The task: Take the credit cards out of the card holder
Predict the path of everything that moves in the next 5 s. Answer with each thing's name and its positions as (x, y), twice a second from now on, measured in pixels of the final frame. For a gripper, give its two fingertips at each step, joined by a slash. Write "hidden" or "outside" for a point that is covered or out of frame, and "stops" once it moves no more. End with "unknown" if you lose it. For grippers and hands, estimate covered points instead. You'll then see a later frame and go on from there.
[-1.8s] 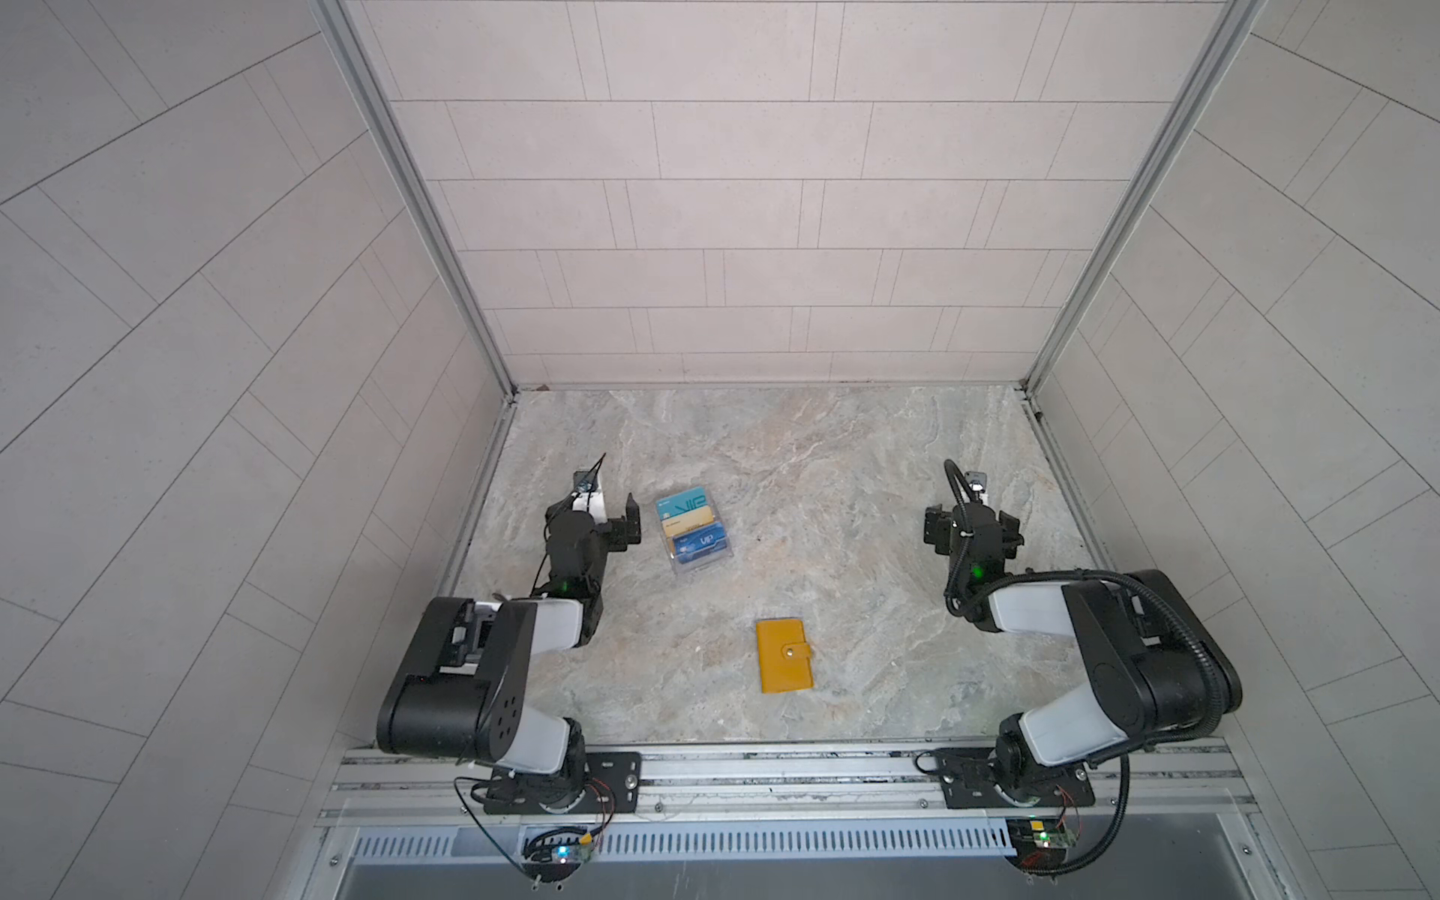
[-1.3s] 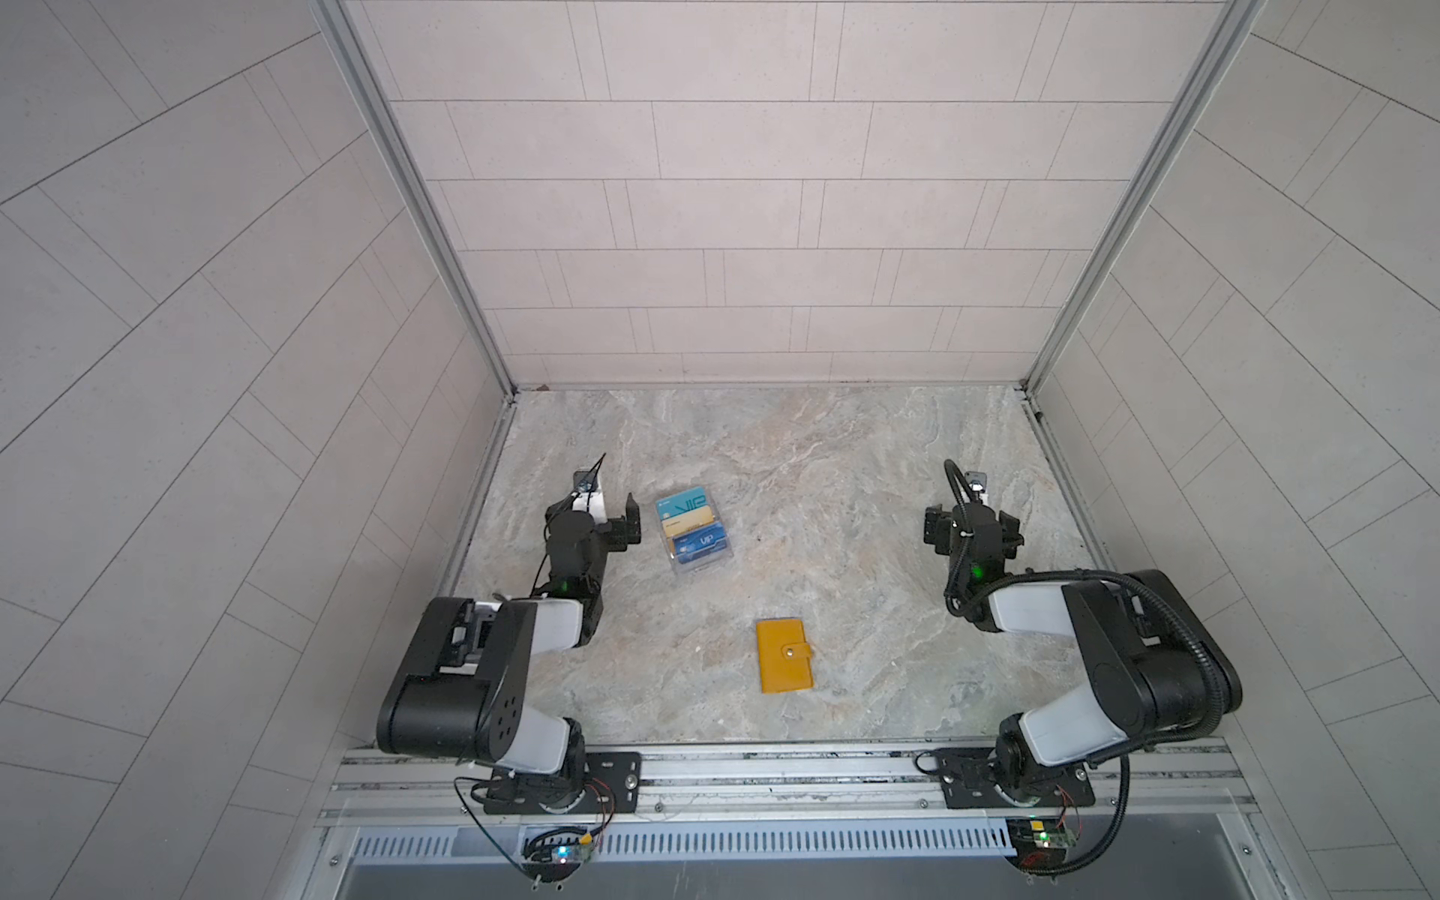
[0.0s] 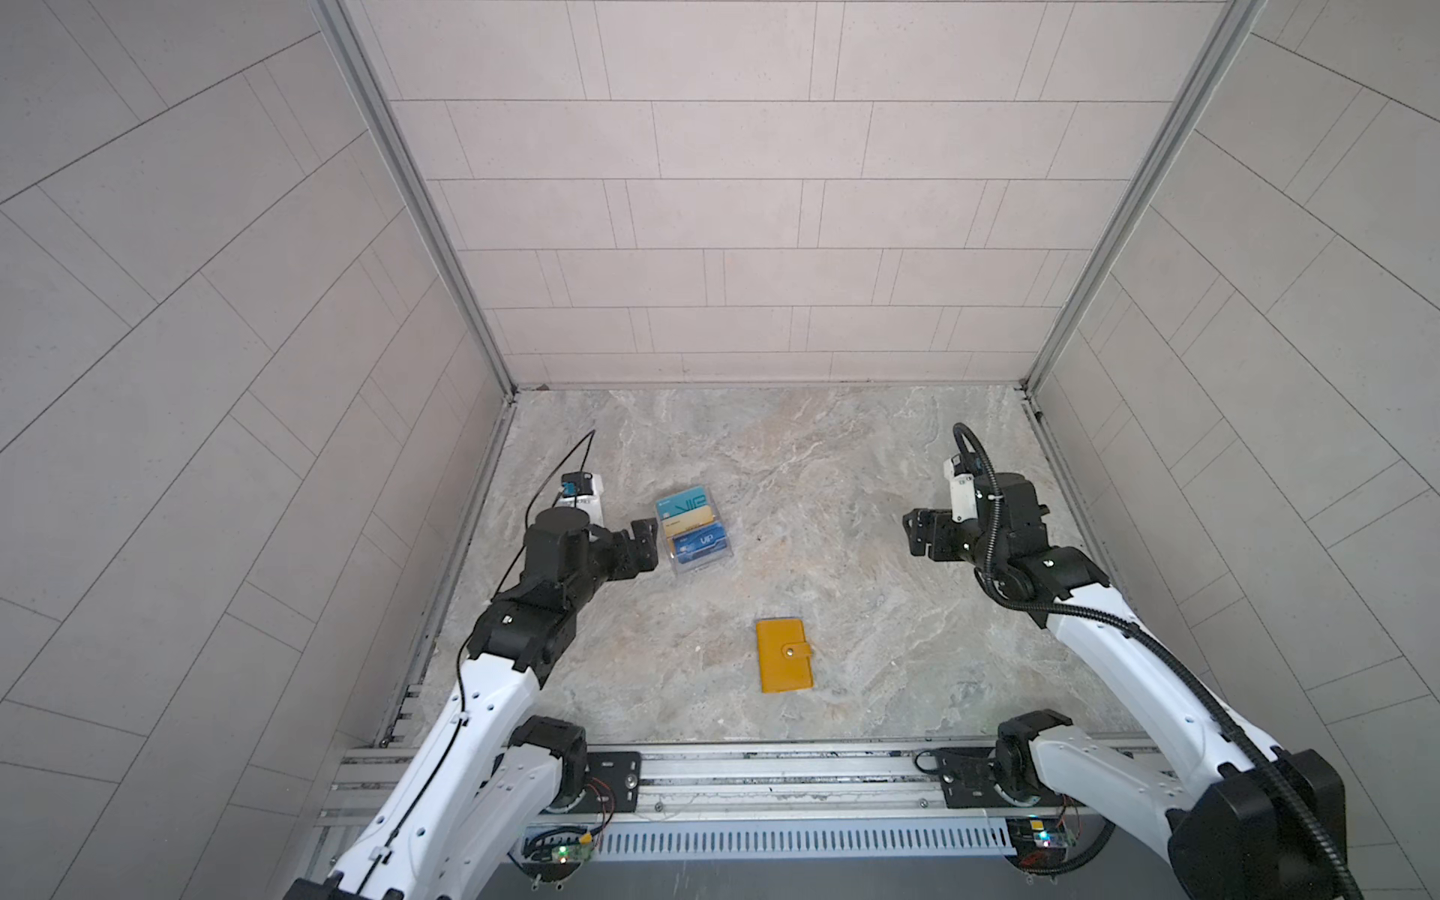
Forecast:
yellow card holder: (783, 655) (783, 655) (783, 655) (783, 655) (788, 655) (787, 650) (788, 648) (783, 637) (778, 633) stops
left gripper: (639, 526)/(657, 531) (711, 597)/(724, 592) (744, 639)/(752, 629) (764, 655)/(769, 643) (778, 661)/(786, 651) (781, 660)/(787, 652) (783, 657)/(788, 650) (778, 646)/(783, 639) (772, 642)/(777, 635) stops
right gripper: (904, 524)/(920, 515) (858, 586)/(869, 578) (825, 636)/(830, 628) (814, 658)/(816, 649) (807, 661)/(805, 654) (801, 660)/(799, 653) (801, 657)/(799, 650) (796, 621)/(794, 612) (785, 627)/(782, 619) (776, 632)/(771, 625) (771, 629)/(767, 622)

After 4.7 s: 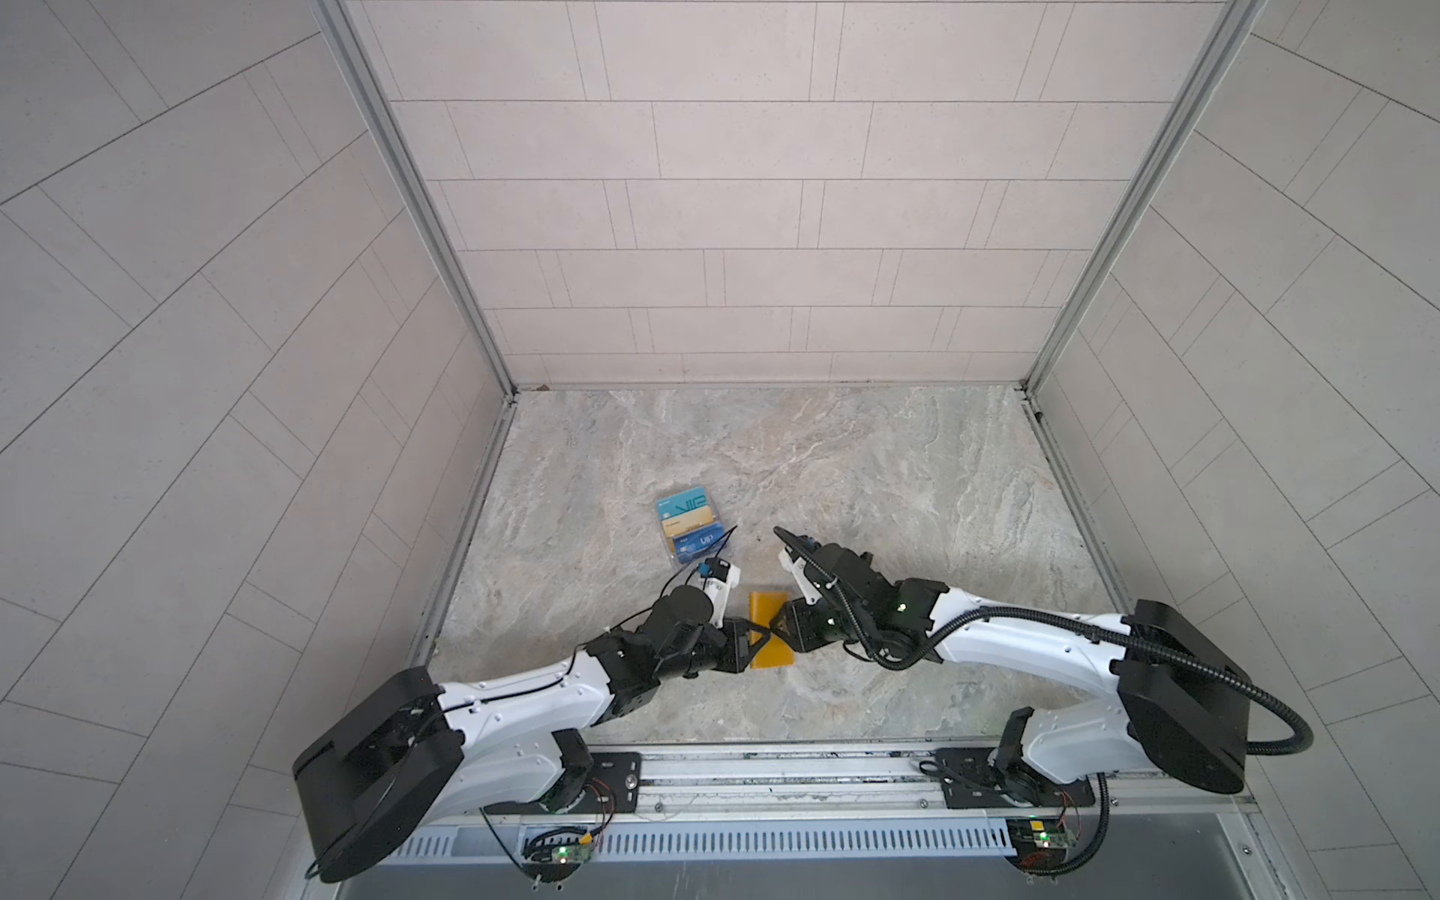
yellow card holder: (772, 630) (767, 628) (763, 625) (759, 623) (763, 618) (763, 601) (771, 577) (776, 571) stops
left gripper: (765, 639)/(770, 632) (763, 637)/(767, 630) (758, 634)/(763, 628) (756, 632)/(761, 625) (758, 627)/(763, 620) (759, 610)/(763, 604) (764, 586)/(769, 581) (770, 580)/(774, 576) stops
right gripper: (774, 630)/(770, 623) (770, 628)/(765, 621) (772, 625)/(767, 619) (786, 622)/(783, 615) (801, 614)/(799, 607) (820, 604)/(818, 597) (810, 606)/(808, 599) (811, 590)/(808, 583) (814, 582)/(809, 575) (809, 578)/(806, 571) (805, 573)/(802, 566)

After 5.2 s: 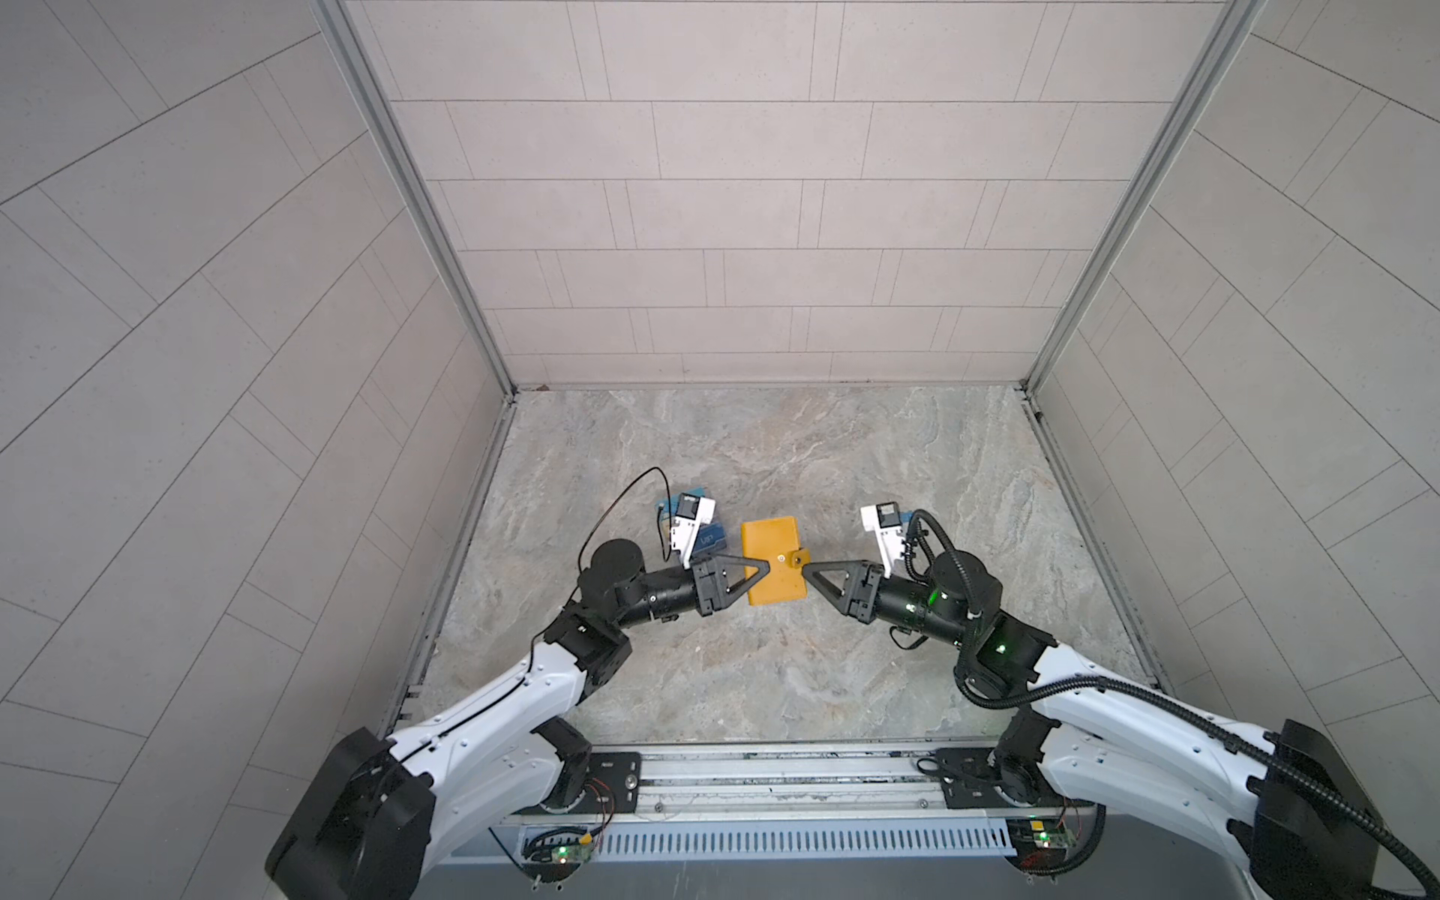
yellow card holder: (774, 560) (773, 557) (772, 556) (772, 557) (784, 569) (798, 569) (801, 576) (799, 580) (802, 589) stops
left gripper: (767, 569)/(772, 565) (767, 566)/(772, 562) (767, 565)/(772, 560) (768, 566)/(772, 562) (776, 593)/(781, 586) (779, 607)/(786, 598) (787, 606)/(794, 598) (795, 607)/(802, 600) (789, 615)/(794, 606) (780, 620)/(785, 613) (773, 624)/(778, 617)
right gripper: (803, 571)/(801, 565) (806, 570)/(801, 565) (805, 571)/(801, 565) (804, 570)/(802, 565) (812, 578)/(809, 573) (820, 581)/(818, 577) (818, 588)/(815, 584) (817, 593)/(814, 589) (818, 599)/(816, 595) stops

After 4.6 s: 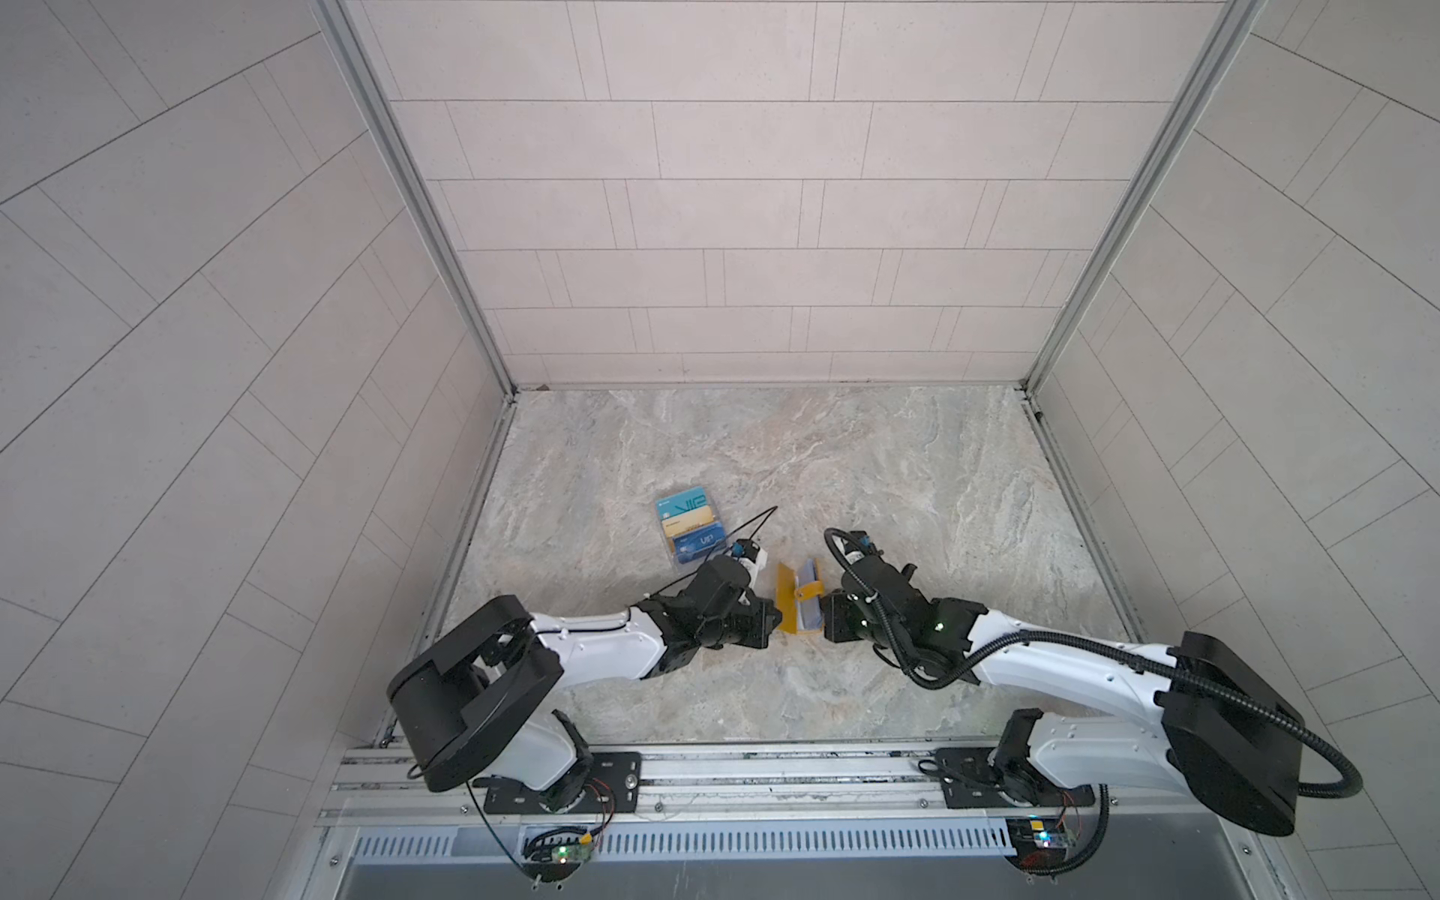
right gripper: (819, 603)/(817, 598) (812, 605)/(810, 600) (824, 608)/(822, 602) (840, 612)/(837, 605) (835, 612)/(831, 603) (799, 619)/(796, 610) (778, 622)/(776, 613) (772, 625)/(770, 616) stops

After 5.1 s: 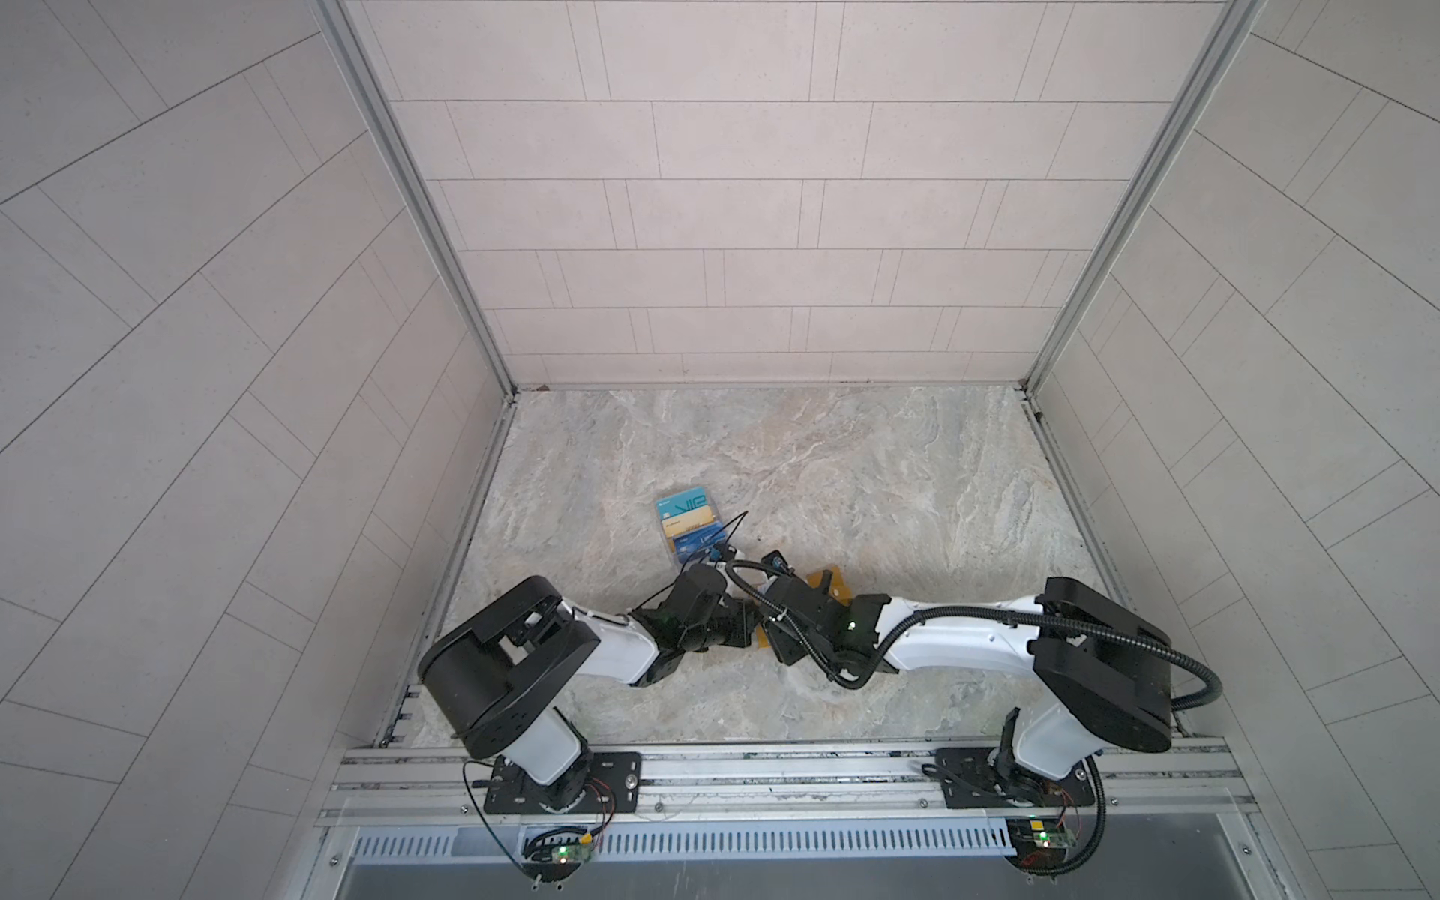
right gripper: (767, 630)/(765, 621) (767, 630)/(765, 623) (773, 628)/(770, 621) (790, 619)/(788, 612) (808, 613)/(805, 606) (817, 605)/(814, 598) (806, 601)/(801, 592) (802, 609)/(797, 602) stops

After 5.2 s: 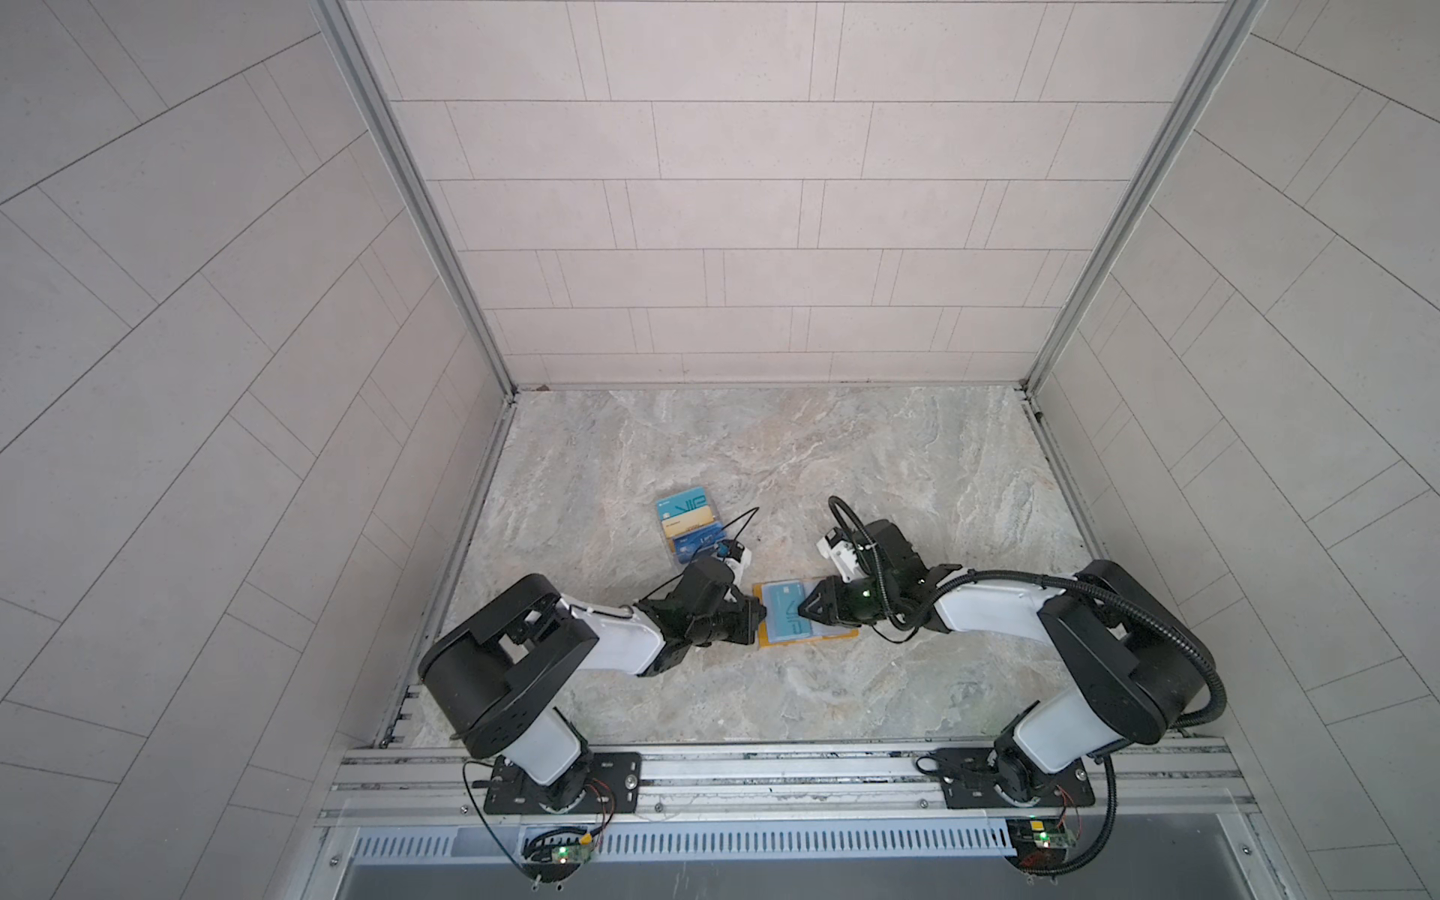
right gripper: (799, 614)/(796, 607) (796, 612)/(794, 607) (795, 612)/(792, 607) (794, 611)/(792, 606) (792, 605)/(789, 600) (789, 604)/(787, 599) (785, 607)/(783, 603) (781, 601)/(778, 596) (772, 603)/(770, 596) (776, 600)/(774, 595) (785, 596)/(783, 592)

